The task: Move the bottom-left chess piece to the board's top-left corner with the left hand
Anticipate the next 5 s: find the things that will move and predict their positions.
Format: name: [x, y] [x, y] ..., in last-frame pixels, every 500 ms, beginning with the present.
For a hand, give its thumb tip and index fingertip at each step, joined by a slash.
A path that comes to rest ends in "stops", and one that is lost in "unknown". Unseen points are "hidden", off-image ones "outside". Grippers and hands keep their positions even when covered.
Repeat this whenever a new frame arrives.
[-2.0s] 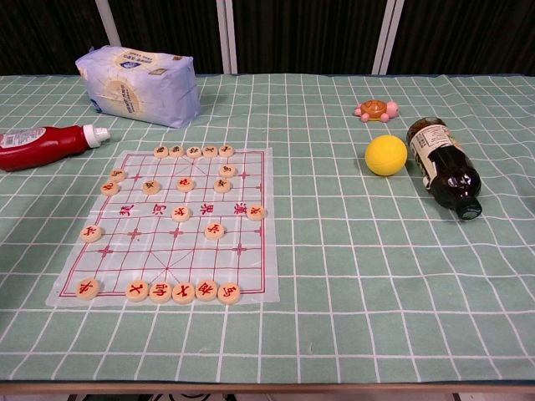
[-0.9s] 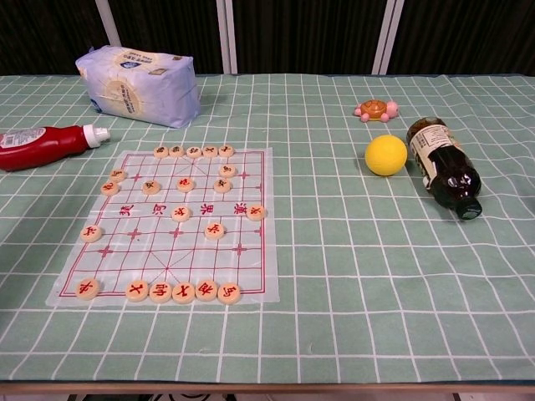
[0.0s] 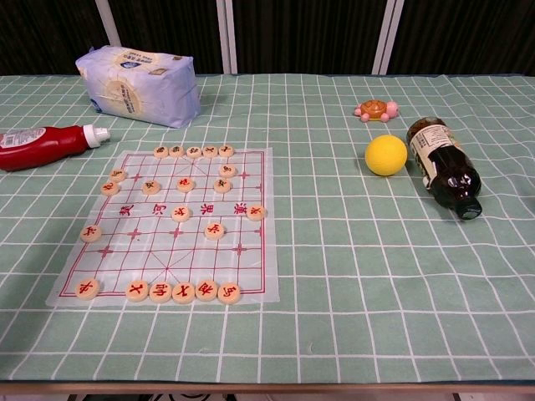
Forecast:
round wooden chess piece with red character: [87, 289] [87, 289] [87, 289] [87, 289] [87, 289] [87, 289] [87, 289] [87, 290] [88, 288] [97, 257] [81, 210]
grey robot hand with orange fingertips: outside [13, 250]/[48, 181] [52, 291]/[80, 234] [58, 299]/[82, 251] [75, 300]/[95, 260] [80, 303]/[99, 269] [80, 304]/[96, 274] [80, 303]/[94, 277] [83, 300]/[95, 276] [92, 269]/[103, 246] [78, 220]/[86, 198]

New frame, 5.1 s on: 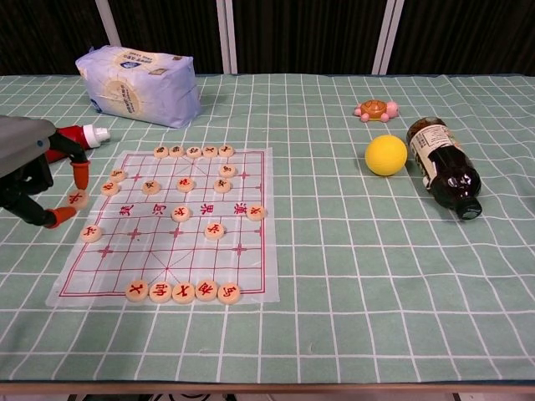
round wooden chess piece with red character: [77, 200] [95, 167] [110, 155] [114, 149] [120, 151] [131, 154] [133, 158] [138, 161] stops
grey robot hand with orange fingertips: [74, 210]/[82, 188] [93, 176]/[98, 156] [109, 163]/[113, 145] [113, 156]/[116, 139] [120, 158]/[122, 142] [131, 161]/[133, 145] [134, 164]/[135, 149] [139, 168]/[140, 153] [139, 169]/[141, 154] [143, 169]/[145, 151] [145, 139]/[148, 113]

